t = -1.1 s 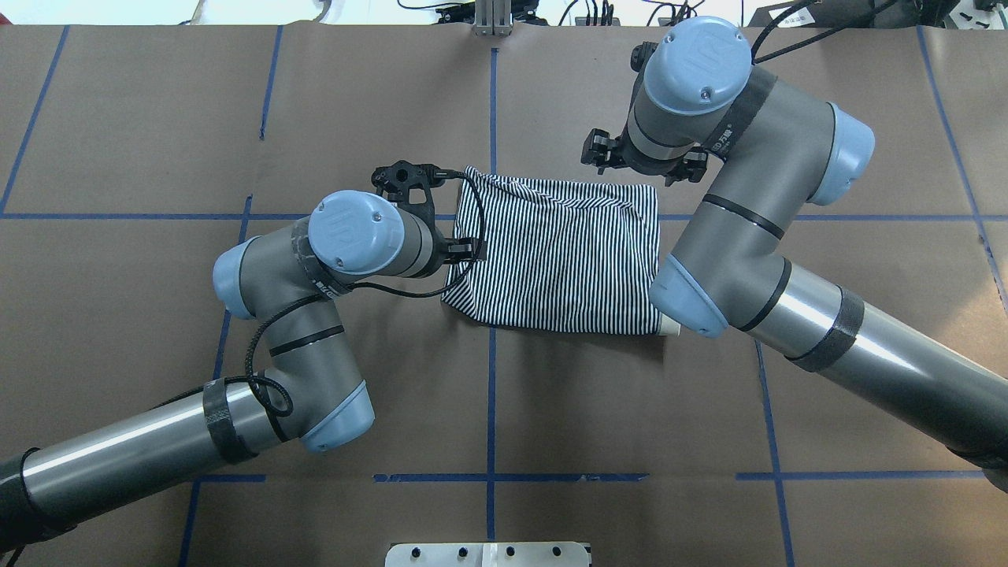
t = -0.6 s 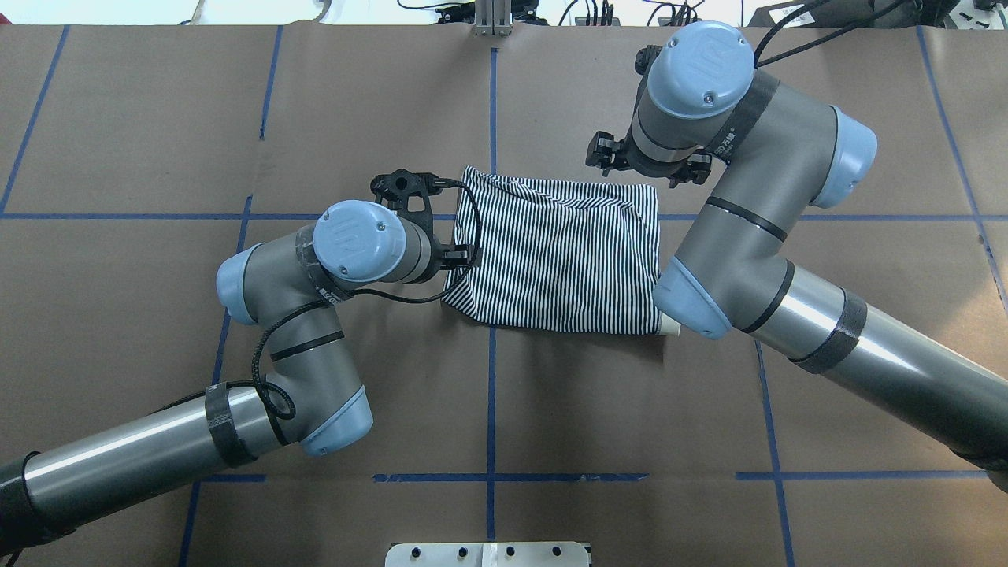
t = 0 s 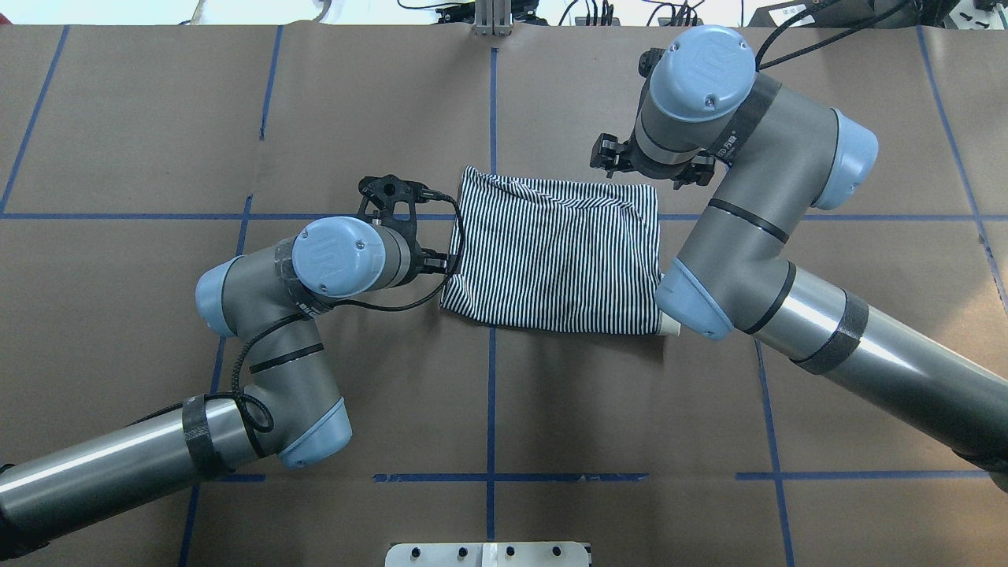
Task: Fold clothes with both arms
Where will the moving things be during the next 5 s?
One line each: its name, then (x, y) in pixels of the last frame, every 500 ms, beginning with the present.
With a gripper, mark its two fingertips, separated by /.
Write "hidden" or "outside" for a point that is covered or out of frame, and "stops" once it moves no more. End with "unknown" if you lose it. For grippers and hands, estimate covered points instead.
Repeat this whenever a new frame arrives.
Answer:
robot's left gripper: (392, 255)/(446, 262) (410, 273)/(465, 281) (407, 288)/(461, 294) (391, 282)/(445, 288) (388, 259)/(443, 264) (346, 218)/(405, 231) (148, 158)/(210, 189) outside/(49, 192) outside outside outside
robot's right gripper: (611, 173)/(672, 183) (612, 175)/(673, 184) (615, 176)/(676, 186) (618, 178)/(678, 187) (617, 181)/(677, 190) (613, 204)/(675, 213) (754, 241)/(823, 239) (937, 259)/outside outside outside outside

